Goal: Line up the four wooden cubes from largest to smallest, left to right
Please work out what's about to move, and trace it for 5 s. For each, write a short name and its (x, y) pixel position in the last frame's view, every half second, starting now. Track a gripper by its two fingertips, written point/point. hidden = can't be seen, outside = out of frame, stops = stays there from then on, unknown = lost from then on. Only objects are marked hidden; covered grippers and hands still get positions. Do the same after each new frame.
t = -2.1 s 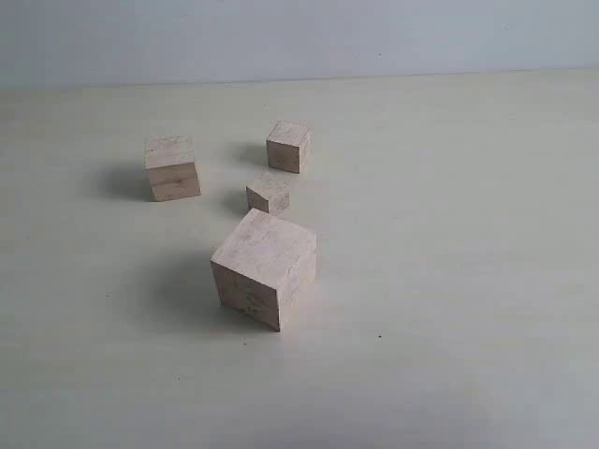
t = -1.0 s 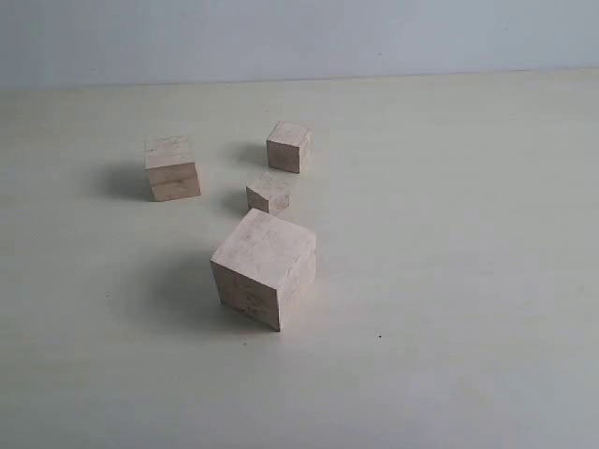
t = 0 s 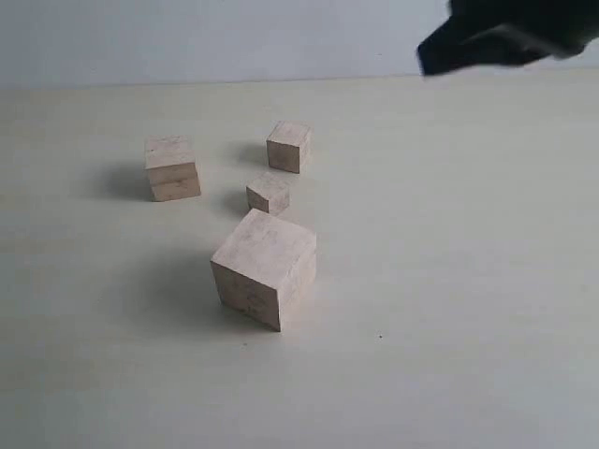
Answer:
largest wooden cube: (264, 269) (264, 269) (264, 269) (264, 269) (264, 269) (268, 270) (227, 150) (213, 209) (204, 220) (206, 222) (209, 226)
robot's right gripper: (420, 64)/(420, 64) (335, 137)/(336, 137) (278, 248)/(282, 243) (232, 263)/(299, 191) (234, 287)/(295, 219) (245, 299)/(292, 245) (227, 186)/(232, 116) (205, 234)/(207, 172) (204, 255)/(209, 198) (206, 253)/(213, 197) (209, 261)/(216, 206)

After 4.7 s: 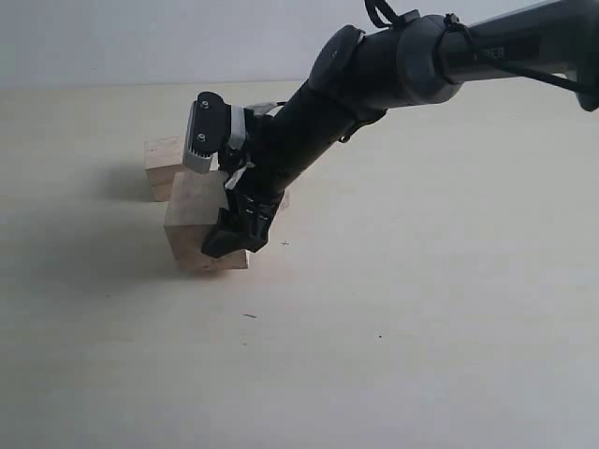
largest wooden cube: (207, 221) (210, 230) (212, 235) stops
second-largest wooden cube: (172, 168) (172, 168) (172, 168) (172, 168) (172, 168) (172, 168) (172, 168) (173, 170) (170, 142) (168, 61) (212, 121)
robot's right gripper: (206, 252)/(214, 197) (209, 262)/(217, 207) (206, 268)/(217, 200) (156, 81)/(223, 36) (97, 100)/(179, 73) (123, 123)/(200, 106) (139, 158)/(210, 138) (143, 166)/(201, 152) (146, 168)/(199, 152) (128, 15)/outside (256, 65)/(289, 29)

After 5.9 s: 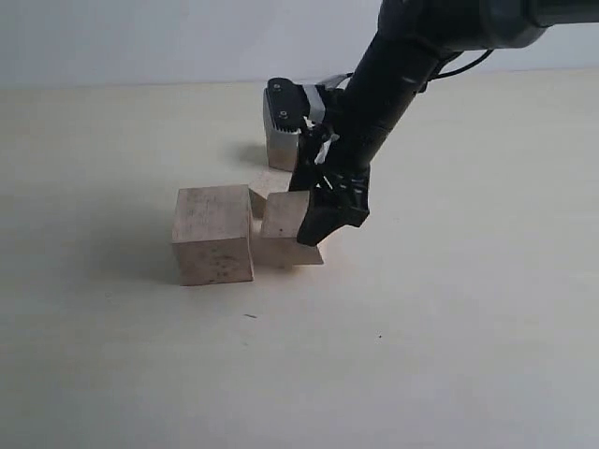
largest wooden cube: (212, 235) (211, 235) (208, 235) (200, 233) (196, 232) (196, 232) (196, 232) (193, 232) (188, 232) (183, 231) (182, 231)
second-largest wooden cube: (291, 228) (278, 244) (272, 247) (265, 242) (262, 238) (263, 237) (263, 237) (259, 239) (251, 242) (249, 238) (247, 235)
robot's right gripper: (303, 241)/(295, 197) (295, 266)/(285, 224) (290, 267)/(278, 224) (283, 262)/(270, 218) (280, 258)/(269, 213) (281, 205)/(278, 154) (306, 162)/(318, 129) (307, 231)/(324, 206) (287, 250)/(302, 222) (285, 238)/(300, 209) (280, 230)/(296, 202)

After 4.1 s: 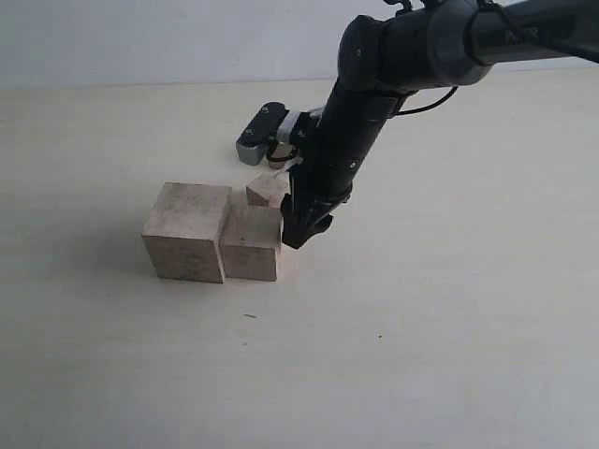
second-smallest wooden cube: (288, 147) (288, 147) (288, 147) (288, 147) (288, 147) (288, 147) (288, 147) (288, 147) (288, 147) (287, 146) (311, 128)
robot's right gripper: (289, 247)/(303, 218) (283, 234)/(298, 206) (280, 231)/(297, 203) (329, 159)/(336, 145) (341, 94)/(350, 81) (300, 139)/(323, 98) (289, 146)/(313, 108) (286, 145)/(311, 110) (281, 146)/(306, 112) (284, 153)/(300, 129) (308, 125)/(319, 95)

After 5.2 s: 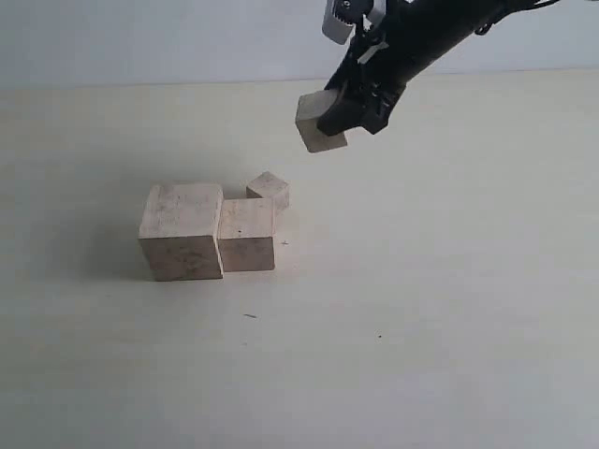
second-smallest wooden cube: (321, 121) (334, 188) (317, 213) (304, 230) (300, 231) (301, 233) (304, 235) (301, 235) (296, 236) stops
robot's right gripper: (323, 131)/(329, 99) (343, 225)/(340, 193) (319, 224)/(319, 188) (307, 245)/(307, 212) (306, 249)/(306, 217) (312, 264)/(312, 227) (319, 213)/(326, 179) (324, 238)/(343, 216) (326, 245)/(347, 222) (324, 154)/(345, 143) (255, 123)/(288, 110)

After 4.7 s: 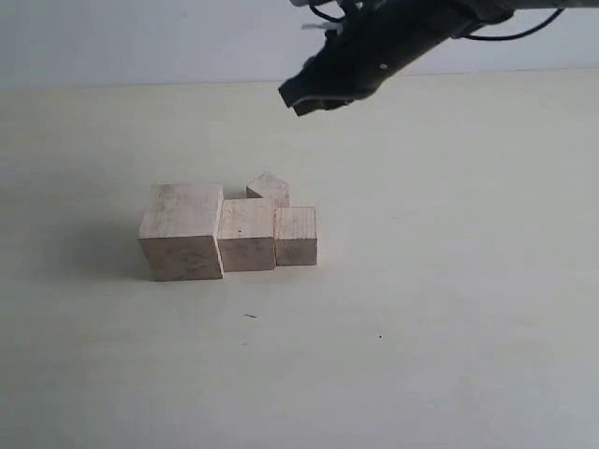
smallest wooden cube: (268, 195) (268, 195) (268, 195) (270, 195) (289, 175) (335, 121) (369, 166) (366, 206) (353, 225) (346, 233) (342, 236)
robot's right gripper: (297, 113)/(311, 107) (252, 155)/(293, 136) (240, 177)/(286, 153) (241, 185)/(286, 161) (254, 189)/(281, 177) (297, 115)/(327, 105) (368, 163)/(385, 140) (360, 214)/(358, 184) (340, 242)/(336, 213) (336, 244)/(333, 215) (335, 246)/(332, 217)

